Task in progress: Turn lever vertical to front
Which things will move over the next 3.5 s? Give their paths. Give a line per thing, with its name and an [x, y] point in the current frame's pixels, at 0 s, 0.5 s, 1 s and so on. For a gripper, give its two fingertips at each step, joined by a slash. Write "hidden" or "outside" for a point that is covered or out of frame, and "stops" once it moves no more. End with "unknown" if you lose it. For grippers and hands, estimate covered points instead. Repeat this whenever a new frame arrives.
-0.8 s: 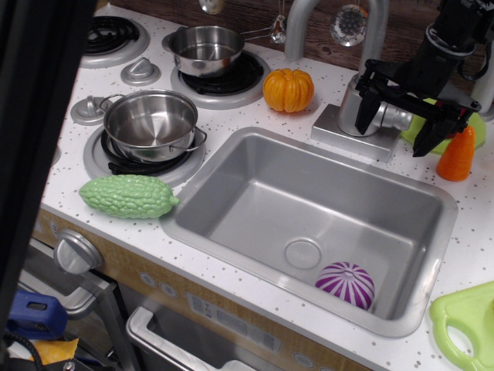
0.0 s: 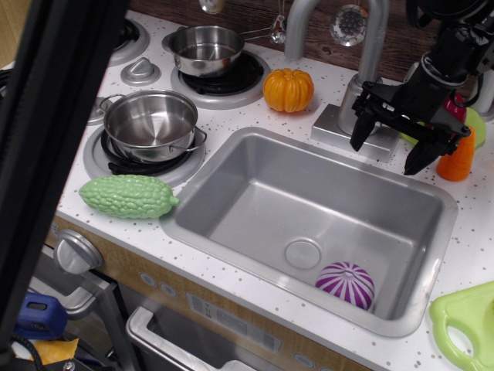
silver faucet lever: [407, 100] [407, 100] [407, 100] [407, 100] [406, 103] [403, 109] [399, 118] [396, 123]
black robot gripper: [355, 150]/[408, 174] [365, 124]/[418, 146] [375, 97]/[428, 119] [388, 84]/[433, 102] [396, 87]/[430, 99] [394, 102]/[422, 109] [389, 120]/[417, 126] [386, 135]/[414, 139]

